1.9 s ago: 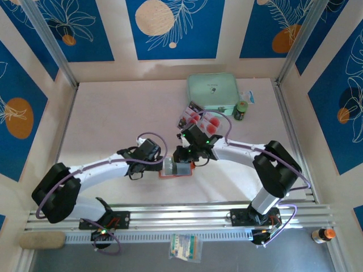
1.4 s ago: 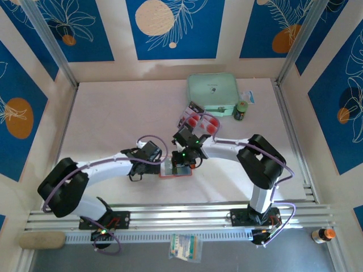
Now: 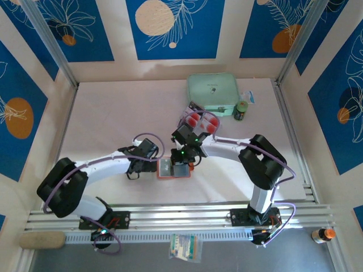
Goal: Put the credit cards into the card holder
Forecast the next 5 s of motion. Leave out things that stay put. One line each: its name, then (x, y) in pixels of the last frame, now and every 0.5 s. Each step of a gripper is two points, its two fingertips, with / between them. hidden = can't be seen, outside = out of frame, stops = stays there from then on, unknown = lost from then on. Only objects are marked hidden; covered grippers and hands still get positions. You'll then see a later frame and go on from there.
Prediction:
robot's left gripper: (130, 164)/(150, 164) (131, 164)/(151, 165) (131, 164)/(151, 165) (131, 164)/(151, 165) (131, 161)/(151, 162) (139, 156)/(159, 155) (152, 161)/(172, 161) (152, 162)/(172, 164) (153, 164)/(172, 167) stops
robot's right gripper: (174, 163)/(175, 163) (173, 165)/(173, 165) (171, 166)/(171, 166) (170, 166)/(170, 166) (177, 154)/(177, 154) (189, 147)/(189, 147) (184, 159)/(184, 159) (182, 161)/(182, 161) (180, 162)/(180, 162) (179, 162)/(179, 162) (179, 159)/(181, 159)

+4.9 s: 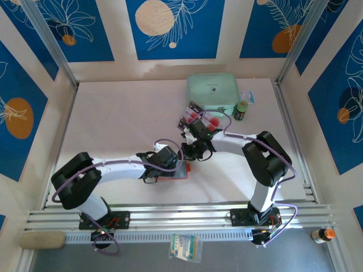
robot's left gripper: (155, 166)/(171, 168) (155, 166)/(171, 168) (153, 164)/(172, 166) (144, 161)/(164, 162) (138, 161)/(159, 162) (135, 164)/(155, 163) (137, 166)/(157, 166) (139, 167)/(159, 168) (138, 168)/(158, 169) (137, 169)/(157, 170) (145, 159)/(165, 161)
robot's right gripper: (180, 159)/(181, 159) (178, 161)/(181, 162) (176, 163)/(178, 163) (168, 159)/(173, 159) (158, 158)/(163, 158) (156, 162)/(162, 163) (156, 158)/(161, 160) (168, 153)/(173, 154) (185, 159)/(191, 158) (190, 167)/(194, 166) (195, 165)/(195, 165)

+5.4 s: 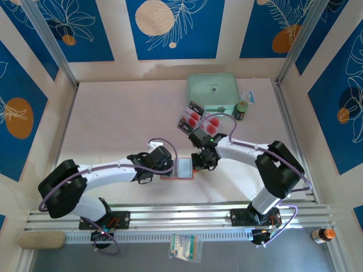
red and white credit card: (209, 128) (209, 128) (209, 128) (209, 128) (209, 128) (208, 129) (211, 125) (196, 140) (185, 159) (182, 162) (180, 162)
robot's right gripper: (200, 167)/(200, 167) (200, 150)/(205, 150) (201, 123)/(206, 122) (208, 122)/(213, 120) (209, 125)/(213, 123) (209, 124)/(209, 124) (207, 117)/(207, 117) (198, 135)/(198, 135) (188, 157)/(188, 157) (186, 160)/(186, 160) (184, 159)/(184, 159)

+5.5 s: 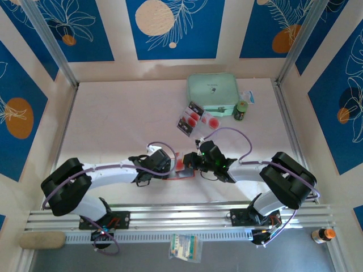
red and white credit card: (179, 162) (179, 163) (179, 165) (179, 167) (179, 168) (177, 169) (175, 169) (173, 169) (170, 169) stops
robot's left gripper: (144, 166)/(164, 169) (144, 166)/(164, 169) (144, 166)/(164, 169) (144, 166)/(164, 169) (144, 166)/(164, 169) (144, 166)/(164, 169) (140, 163)/(161, 165) (135, 166)/(155, 167) (136, 168)/(156, 169) (133, 167)/(154, 168) (133, 167)/(153, 168)
robot's right gripper: (184, 159)/(184, 159) (184, 161)/(184, 161) (185, 163)/(185, 163) (184, 165)/(184, 165) (185, 166)/(185, 166) (182, 166)/(182, 166) (179, 164)/(183, 165) (181, 164)/(181, 164) (174, 166)/(174, 166) (173, 165)/(173, 165) (177, 170)/(177, 170)

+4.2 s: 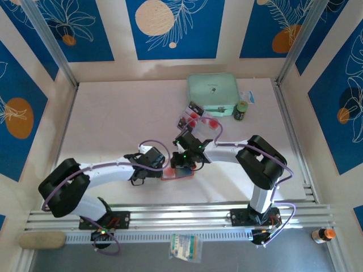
robot's left gripper: (136, 168)/(156, 169) (133, 166)/(153, 167) (133, 168)/(154, 169) (135, 169)/(155, 171) (135, 169)/(155, 170) (132, 162)/(153, 161) (140, 158)/(160, 158) (151, 162)/(171, 163) (152, 165)/(172, 166) stops
robot's right gripper: (173, 166)/(173, 166) (175, 166)/(175, 166) (177, 171)/(177, 171) (175, 172)/(175, 172) (173, 173)/(173, 173) (177, 165)/(178, 165) (189, 155)/(190, 155) (186, 157)/(186, 157) (184, 159)/(184, 159) (180, 163)/(180, 163) (179, 163)/(179, 163)

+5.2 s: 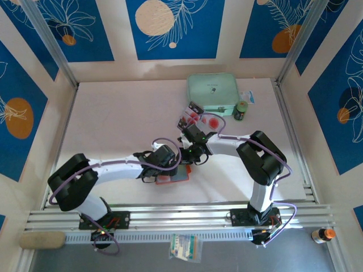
robot's left gripper: (154, 166)/(172, 167) (154, 167)/(170, 168) (154, 167)/(170, 168) (150, 166)/(169, 168) (139, 165)/(159, 165) (129, 167)/(150, 166) (123, 170)/(144, 169) (128, 168)/(149, 168) (133, 167)/(153, 166) (140, 166)/(159, 165) (144, 165)/(163, 165)
robot's right gripper: (179, 163)/(179, 163) (178, 161)/(182, 161) (178, 164)/(181, 164) (176, 165)/(179, 166) (166, 164)/(172, 164) (157, 164)/(163, 164) (152, 167)/(159, 167) (153, 167)/(160, 167) (156, 161)/(163, 162) (161, 153)/(167, 155) (176, 142)/(182, 143)

